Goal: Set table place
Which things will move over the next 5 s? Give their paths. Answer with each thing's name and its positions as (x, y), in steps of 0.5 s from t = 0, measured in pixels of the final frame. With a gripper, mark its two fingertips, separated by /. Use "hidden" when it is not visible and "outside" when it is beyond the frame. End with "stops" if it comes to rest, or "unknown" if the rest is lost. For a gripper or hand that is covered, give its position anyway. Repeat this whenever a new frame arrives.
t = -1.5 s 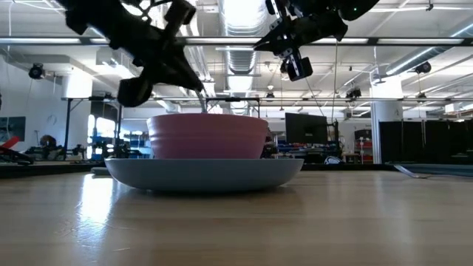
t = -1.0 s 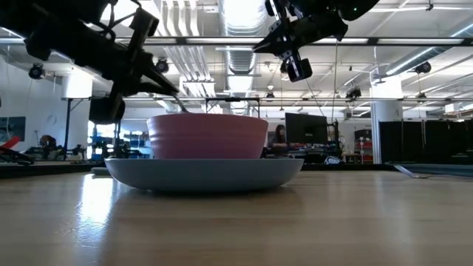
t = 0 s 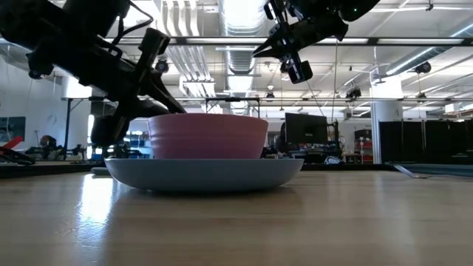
metal fork: (431, 174) (431, 174) (431, 174) (431, 174) (431, 174) (431, 174) (431, 174) (431, 174) (430, 174) (409, 176) (361, 179)
robot's left gripper: (182, 117)/(183, 114) (181, 117)/(186, 108) (163, 118)/(169, 109) (141, 107)/(146, 99) (133, 62)/(136, 52) (131, 54)/(134, 45) (132, 55)/(134, 45) (133, 53)/(135, 43) (133, 52)/(135, 42) (131, 58)/(134, 49) (117, 79)/(120, 71)
robot's right gripper: (254, 55)/(254, 55) (254, 55)/(255, 56) (254, 55)/(255, 56) (255, 56)/(255, 57) (342, 114)/(343, 115) (449, 153)/(451, 152) (430, 170)/(437, 167) (445, 183)/(452, 179) (441, 179)/(444, 178) (408, 177)/(409, 177) (349, 175)/(349, 175)

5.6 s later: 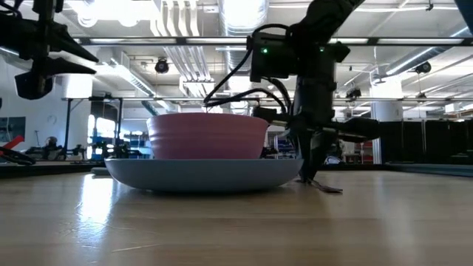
metal fork: (319, 182) (332, 182) (334, 182) stops
robot's left gripper: (98, 73)/(101, 64) (94, 79)/(97, 71) (96, 75)/(99, 68) (98, 71)/(101, 63) (106, 55)/(108, 47) (116, 55)/(119, 47) (124, 51)/(126, 42) (124, 50)/(126, 42) (124, 51)/(126, 42) (123, 51)/(126, 43) (126, 36)/(128, 27)
robot's right gripper: (309, 182)/(309, 182) (324, 180)/(325, 180) (320, 180)/(329, 181) (307, 132)/(321, 135) (318, 77)/(326, 80) (299, 133)/(299, 133) (292, 158)/(292, 158) (294, 165)/(294, 165) (301, 170)/(301, 170) (246, 113)/(246, 113) outside

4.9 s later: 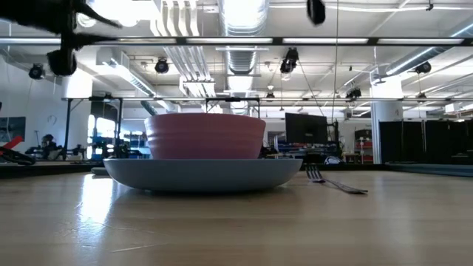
robot's left gripper: (124, 47)/(126, 38) outside outside outside (113, 33)/(108, 23) (117, 77)/(114, 70) (117, 85)/(114, 80) stops
robot's right gripper: outside outside outside outside outside (388, 16)/(387, 16) (382, 47)/(382, 47) stops

